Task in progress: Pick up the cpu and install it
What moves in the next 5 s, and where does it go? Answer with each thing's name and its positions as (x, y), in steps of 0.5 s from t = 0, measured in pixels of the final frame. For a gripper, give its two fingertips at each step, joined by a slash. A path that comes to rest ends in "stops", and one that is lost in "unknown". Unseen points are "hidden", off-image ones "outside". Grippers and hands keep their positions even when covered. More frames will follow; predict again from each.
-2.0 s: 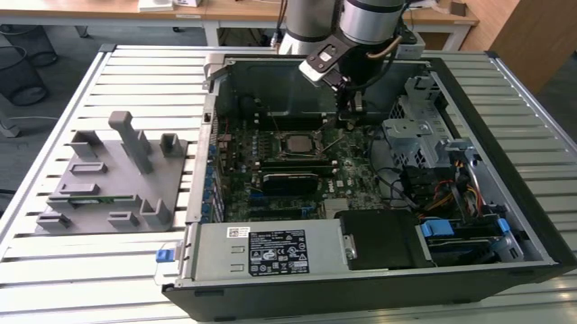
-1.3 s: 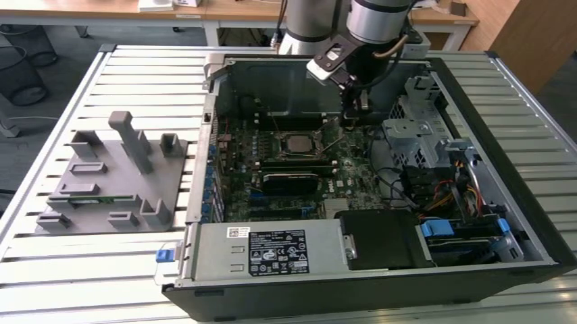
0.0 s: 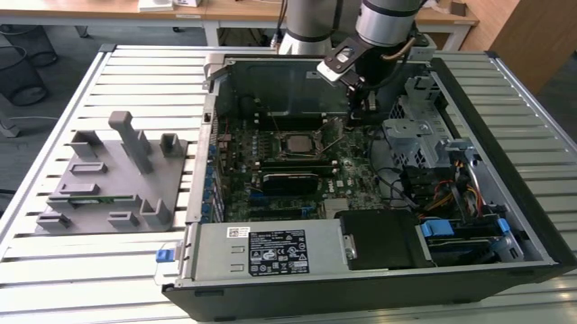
metal CPU socket lever: (332, 145) (332, 145) (332, 145) (332, 145) (329, 143) (327, 141) (324, 139) (321, 138) (318, 138) (314, 139) (310, 140)
gripper: (350, 130)/(350, 129) (351, 130)/(351, 130) (350, 133)/(350, 133) (349, 134)/(348, 134) (345, 134)/(345, 134) (339, 135)/(339, 134) (331, 135)/(331, 135) (322, 135)/(322, 135) (314, 135)/(314, 135) (307, 137)/(307, 136) (302, 139)/(302, 139)

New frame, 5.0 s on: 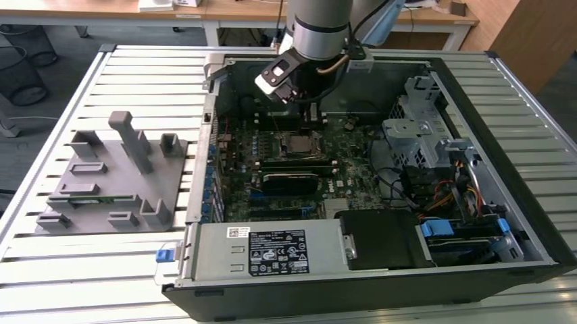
metal CPU socket lever: (310, 140) (308, 142) (306, 144) (303, 146) (302, 149) stops
gripper: (302, 139)/(302, 139) (298, 141)/(298, 141) (294, 143)/(294, 143) (291, 145)/(291, 144) (288, 147)/(288, 146) (288, 149)/(288, 149) (288, 150)/(288, 149) (288, 148)/(288, 148) (288, 147)/(288, 147) stops

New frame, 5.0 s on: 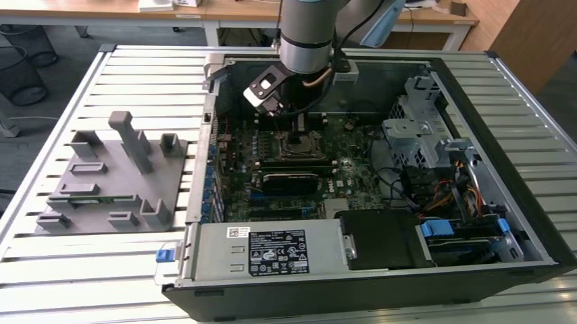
gripper: (293, 147)/(293, 147) (295, 147)/(295, 146) (297, 147)/(297, 146) (298, 147)/(298, 146) (298, 147)/(298, 146) (298, 146)/(298, 146) (298, 141)/(298, 140) (299, 137)/(299, 137) stops

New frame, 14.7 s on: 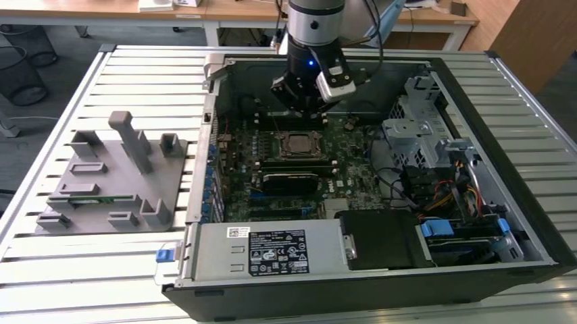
gripper: (304, 130)/(304, 130) (304, 129)/(304, 129) (304, 129)/(304, 129) (303, 129)/(303, 129) (301, 129)/(301, 129) (297, 129)/(297, 129) (291, 129)/(291, 129) (288, 129)/(287, 129) (281, 130)/(280, 130) (273, 130)/(272, 130) (268, 130)/(267, 130)

